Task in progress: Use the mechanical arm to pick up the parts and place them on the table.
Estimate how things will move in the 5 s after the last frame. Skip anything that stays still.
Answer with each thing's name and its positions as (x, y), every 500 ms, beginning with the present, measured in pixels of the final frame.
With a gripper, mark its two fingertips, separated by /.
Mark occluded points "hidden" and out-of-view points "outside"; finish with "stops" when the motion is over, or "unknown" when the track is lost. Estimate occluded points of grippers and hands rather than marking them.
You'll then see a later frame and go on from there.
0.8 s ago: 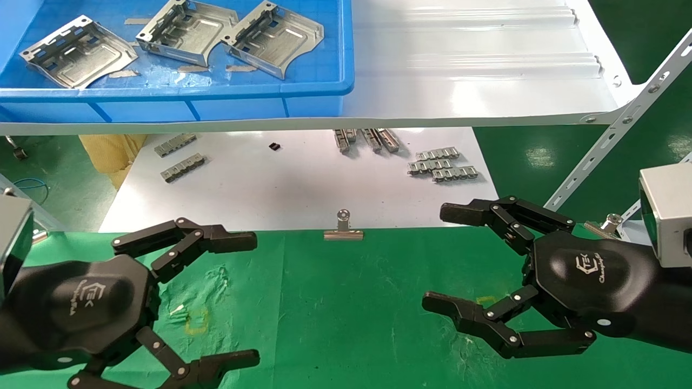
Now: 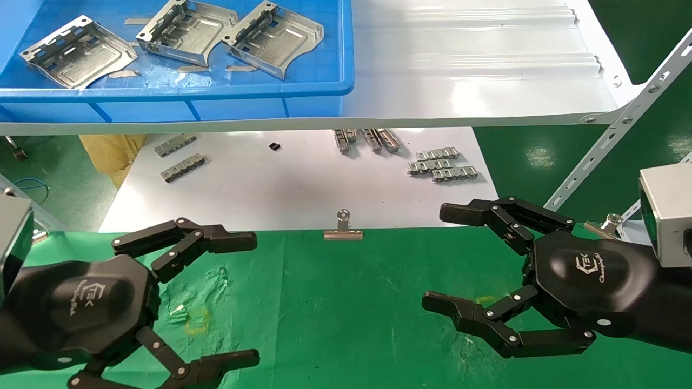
stamped silver metal bracket: (186, 31) (186, 31) (186, 31) (186, 31) (186, 31) (182, 27) (176, 23) (172, 16) (163, 1) (206, 3) (242, 116)
left gripper: (256, 240)/(258, 357) (239, 120)/(252, 190) (222, 0)/(247, 23) (201, 0)/(221, 24) (179, 0)/(196, 26) (169, 2)/(181, 20) (161, 5)/(168, 14) (155, 4)/(159, 10) outside outside (263, 83)/(271, 98)
right gripper: (440, 212)/(423, 300) (430, 221)/(417, 283) (419, 231)/(411, 266) (418, 237)/(412, 259) (416, 243)/(414, 253) stops

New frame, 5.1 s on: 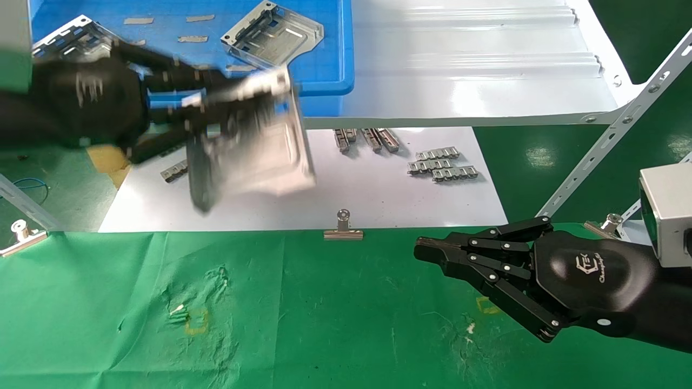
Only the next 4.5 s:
stamped silver metal bracket: (249, 138) (217, 335) (194, 326) stops
left gripper: (263, 83)/(271, 98) (241, 283)/(239, 301) (213, 284)/(211, 299) (210, 286)/(209, 300) (213, 277)/(211, 298) (234, 243)/(234, 290) (252, 220)/(256, 292) (255, 220)/(261, 304) (257, 225)/(263, 321) (257, 238)/(260, 352)
right gripper: (415, 244)/(414, 252) (415, 244)/(414, 252) (415, 244)/(414, 252) (415, 244)/(414, 252) (415, 244)/(414, 252) (415, 244)/(414, 252) (416, 242)/(414, 255) (421, 229)/(411, 268) (432, 217)/(417, 289) (439, 212)/(422, 299)

